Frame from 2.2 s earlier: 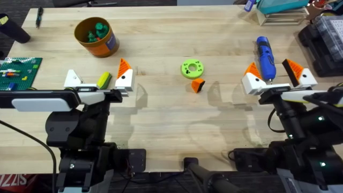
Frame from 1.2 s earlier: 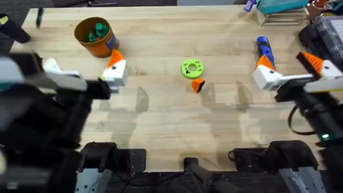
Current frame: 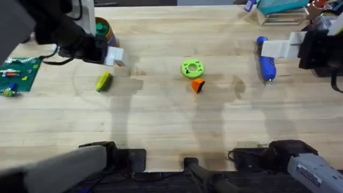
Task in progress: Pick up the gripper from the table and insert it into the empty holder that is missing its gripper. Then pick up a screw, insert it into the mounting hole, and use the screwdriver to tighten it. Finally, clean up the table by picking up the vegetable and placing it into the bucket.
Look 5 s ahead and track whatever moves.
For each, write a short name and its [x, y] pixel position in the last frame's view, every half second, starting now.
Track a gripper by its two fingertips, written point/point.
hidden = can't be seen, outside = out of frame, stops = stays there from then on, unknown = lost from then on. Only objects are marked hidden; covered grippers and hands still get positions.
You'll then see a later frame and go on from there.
left gripper: [82, 66]/[120, 65] [86, 78]/[124, 82] [101, 80]/[112, 84] [87, 79]/[126, 85] [92, 40]/[114, 35] [85, 23]/[110, 10] [74, 36]/[125, 35] [84, 53]/[142, 65] [100, 63]/[151, 77] [103, 64]/[153, 78] [107, 64]/[155, 81]

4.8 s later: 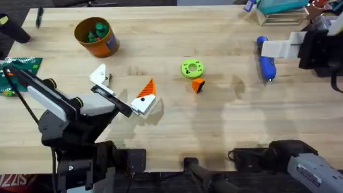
orange gripper finger with black pad: [198, 85] [198, 85] [198, 85] [198, 85] hidden hidden [197, 86] [188, 65] [175, 68] [162, 79] [149, 87]
left gripper: [103, 64]/[153, 78] [113, 65]/[159, 85] [126, 71]/[167, 97] stops
right gripper: [264, 53]/[295, 46] [264, 53]/[295, 46] [230, 64]/[260, 53] [196, 87]/[223, 70] [188, 98]/[213, 78] [187, 94]/[207, 77] [194, 89]/[201, 83] [189, 68]/[194, 64] [177, 69]/[182, 68] [165, 77]/[168, 78] [152, 84]/[155, 87]

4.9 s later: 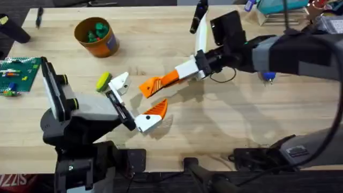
orange gripper finger with black pad: [151, 87] [142, 88] [141, 86] [140, 84] [138, 83] [136, 84] [134, 85] [131, 85] [126, 83] [123, 82] [122, 81]
left gripper: [128, 72]/[167, 98] [128, 72]/[167, 99] [128, 72]/[167, 99] [129, 73]/[168, 100] [129, 73]/[168, 100] [129, 73]/[168, 100] [129, 73]/[167, 100] [127, 73]/[166, 98] [123, 72]/[164, 94] [120, 71]/[162, 92] [119, 71]/[161, 90]
right gripper: [154, 84]/[157, 86] [146, 84]/[149, 88] [145, 83]/[148, 87] [143, 80]/[147, 84] [142, 80]/[145, 84] [140, 81]/[144, 84] [137, 81]/[142, 85] [133, 81]/[137, 84] [127, 78]/[132, 82] [123, 77]/[128, 81] [121, 76]/[126, 81]

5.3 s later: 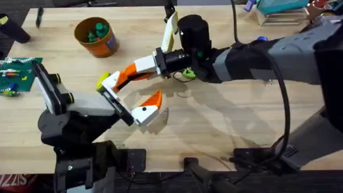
orange gripper finger with black pad: [121, 81] [127, 82] [133, 83] [136, 83] stops
left gripper: [118, 71]/[160, 90] [132, 74]/[164, 95] [145, 78]/[167, 100] [153, 80]/[169, 104] stops
right gripper: [120, 76]/[125, 80] [139, 62]/[145, 68] [159, 48]/[165, 55] [172, 46]/[182, 50] [177, 60]/[192, 56] [182, 75]/[203, 63] [184, 83]/[207, 66] [181, 82]/[204, 65] [178, 81]/[200, 63] [179, 79]/[196, 64] [183, 75]/[192, 68]

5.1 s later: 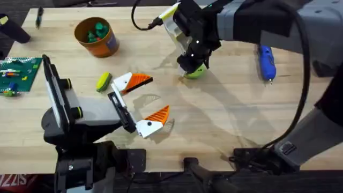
small black screw: hidden [188, 72] [188, 72] [187, 71] [187, 71] [188, 62] hidden hidden hidden hidden hidden
right gripper: [184, 75]/[191, 69] [186, 73]/[189, 71] [186, 73]/[189, 71] [186, 72]/[189, 70] [186, 72]/[188, 69] [186, 63]/[189, 60] [175, 60]/[178, 58] [156, 66]/[159, 64] [137, 72]/[140, 70] [124, 75]/[127, 73] [121, 78]/[124, 76]

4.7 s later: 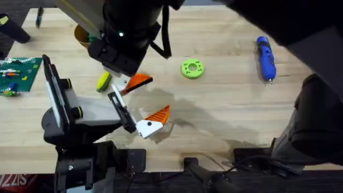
orange gripper finger with black pad: [136, 83] [136, 83] [136, 83] [136, 83] [136, 83] [136, 83] [136, 83] [136, 83] [136, 83] [138, 85] [141, 91]
left gripper: [153, 79]/[169, 105] [153, 79]/[169, 105] [153, 79]/[169, 105] [153, 79]/[169, 105] [153, 79]/[169, 104] [152, 79]/[169, 104] [152, 79]/[169, 104] [153, 79]/[169, 104] [152, 79]/[169, 105] [154, 81]/[168, 102] [158, 87]/[164, 96]
right gripper: [121, 76]/[124, 74] [121, 80]/[124, 78] [123, 81]/[125, 79] [123, 82]/[126, 80] [124, 83]/[127, 81] [124, 83]/[127, 81] [124, 83]/[126, 81] [124, 83]/[126, 81] [122, 85]/[129, 79] [120, 88]/[135, 72] [119, 88]/[142, 62]

